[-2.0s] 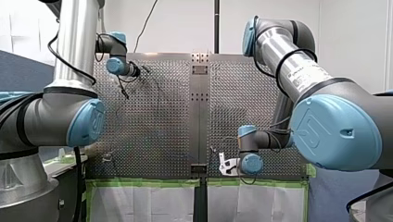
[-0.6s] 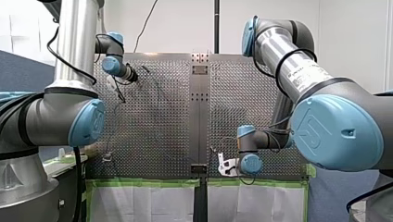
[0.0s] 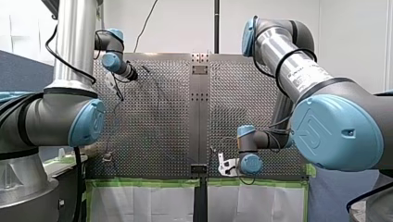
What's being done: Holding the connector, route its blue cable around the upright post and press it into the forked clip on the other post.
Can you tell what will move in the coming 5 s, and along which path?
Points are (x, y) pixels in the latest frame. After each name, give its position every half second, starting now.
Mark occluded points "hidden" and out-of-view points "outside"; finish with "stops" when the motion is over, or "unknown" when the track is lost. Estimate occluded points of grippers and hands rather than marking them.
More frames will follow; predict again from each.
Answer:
robot's left gripper: (134, 77) (134, 75) (133, 72) (130, 57) (135, 33) (139, 51) (137, 56) (134, 57) (131, 58) (130, 58) (134, 56)

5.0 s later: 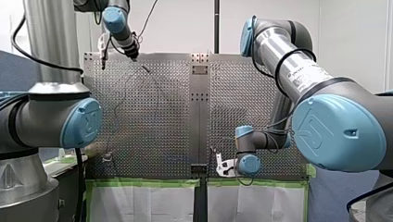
robot's left gripper: (134, 56) (142, 66) (150, 87) (159, 79) (157, 72) (153, 73) (152, 73) (151, 72) (151, 69) (152, 71) (153, 82)

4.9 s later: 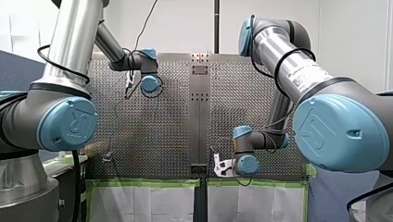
robot's left gripper: (154, 80) (155, 93) (154, 101) (155, 109) (153, 115) (152, 116) (152, 125) (149, 132) (147, 146) (153, 150) (157, 163)

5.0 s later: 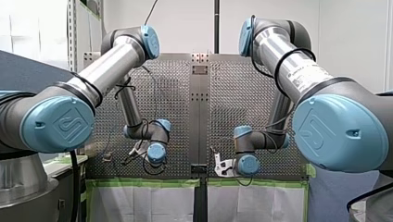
robot's left gripper: (157, 163) (167, 163) (172, 164) (173, 164) (173, 172) (181, 167) (188, 168) (195, 167) (196, 164) stops

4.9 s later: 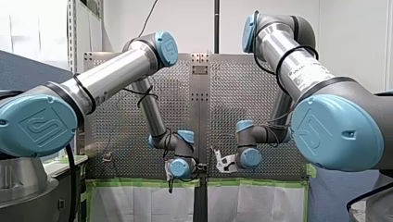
robot's left gripper: (196, 163) (196, 160) (194, 157) (194, 158) (195, 157) (195, 160) (190, 160) (188, 161) (188, 162) (183, 157) (183, 156)
robot's right gripper: (234, 163) (237, 163) stops

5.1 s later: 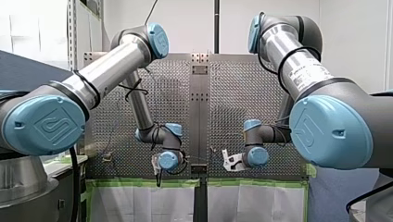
robot's left gripper: (182, 157) (187, 157) (192, 154) (192, 155) (193, 153) (192, 154) (190, 158) (187, 156) stops
robot's right gripper: (240, 163) (242, 153) (248, 152) (253, 152) (258, 152) (258, 152) (258, 152) (262, 153) (263, 152) (263, 149) (268, 151)

